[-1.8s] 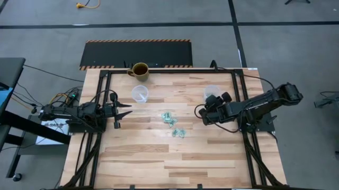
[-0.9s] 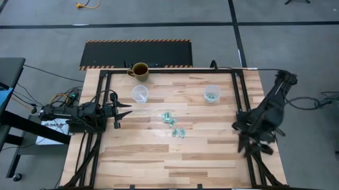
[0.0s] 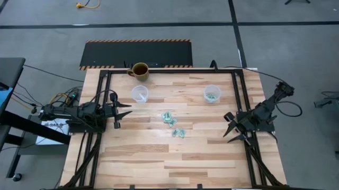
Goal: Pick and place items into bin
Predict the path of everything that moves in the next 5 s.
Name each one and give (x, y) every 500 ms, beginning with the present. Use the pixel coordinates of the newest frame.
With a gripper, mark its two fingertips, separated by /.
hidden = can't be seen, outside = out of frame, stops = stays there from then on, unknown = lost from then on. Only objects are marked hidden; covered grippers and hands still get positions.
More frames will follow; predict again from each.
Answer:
robot's left gripper: (132, 106)/(132, 111) (132, 106)/(132, 111) (132, 106)/(132, 111) (132, 106)/(132, 111) (132, 106)/(132, 111) (132, 106)/(132, 111) (130, 106)/(129, 110) (150, 117)/(149, 121) (175, 110)/(176, 115) (179, 123)/(179, 127) (183, 129)/(183, 133)
robot's right gripper: (228, 142)/(224, 137) (221, 135)/(219, 130) (215, 123)/(213, 118) (210, 113)/(210, 108) (211, 119)/(209, 114) (215, 120)/(213, 115) stops

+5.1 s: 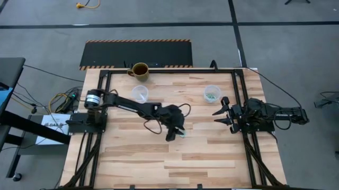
robot's left gripper: (184, 130)/(184, 134) (186, 131)/(184, 135) (185, 126)/(183, 130) (186, 129)/(184, 132) (186, 131)/(183, 134) (184, 131)/(181, 134) (183, 131)/(181, 134) (183, 132)/(183, 132) (173, 122)/(173, 122) (156, 102)/(156, 102) (142, 92)/(142, 92)

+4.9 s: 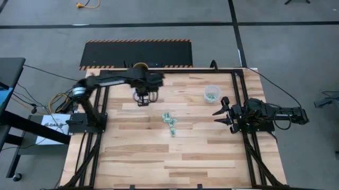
robot's left gripper: (143, 93)/(143, 93) (142, 96)/(142, 96) (143, 94)/(143, 94) (142, 92)/(143, 97) (168, 102)/(168, 108) (175, 122)/(173, 128) (176, 132)/(174, 137) (174, 134)/(172, 138) (172, 135)/(172, 135) (161, 118)/(161, 118) (149, 98)/(149, 98)

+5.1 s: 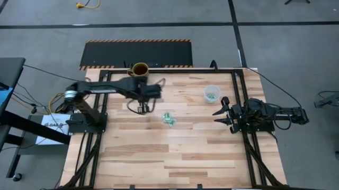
robot's left gripper: (146, 96)/(146, 96) (141, 97)/(141, 98) (144, 94)/(144, 95) (158, 93)/(159, 97) (178, 114)/(178, 119) (176, 121)/(176, 126) (174, 121)/(175, 125) (174, 121)/(174, 125) (176, 125)/(176, 125) (182, 113)/(182, 113) (163, 96)/(163, 96)

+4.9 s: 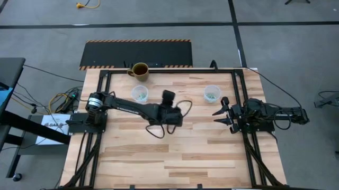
robot's left gripper: (170, 99)/(170, 99) (147, 89)/(147, 89) (144, 94)/(144, 94) (142, 95)/(142, 95) (144, 92)/(145, 95) (158, 96)/(159, 101) (170, 112)/(170, 117) (170, 116)/(170, 121) (168, 115)/(168, 120) (169, 117)/(169, 119) (174, 119)/(174, 119)

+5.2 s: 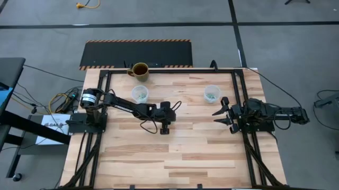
green wrapped candy: hidden hidden hidden hidden hidden (175, 109) (158, 96) hidden hidden hidden hidden
robot's left gripper: (174, 120)/(174, 120) (171, 118)/(171, 121) (170, 118)/(170, 122) (172, 121)/(172, 122) (181, 121)/(181, 121) (179, 110)/(179, 110) (155, 94)/(155, 94) (145, 96)/(145, 96) (142, 93)/(142, 93) (143, 89)/(145, 93) (170, 103)/(172, 108)

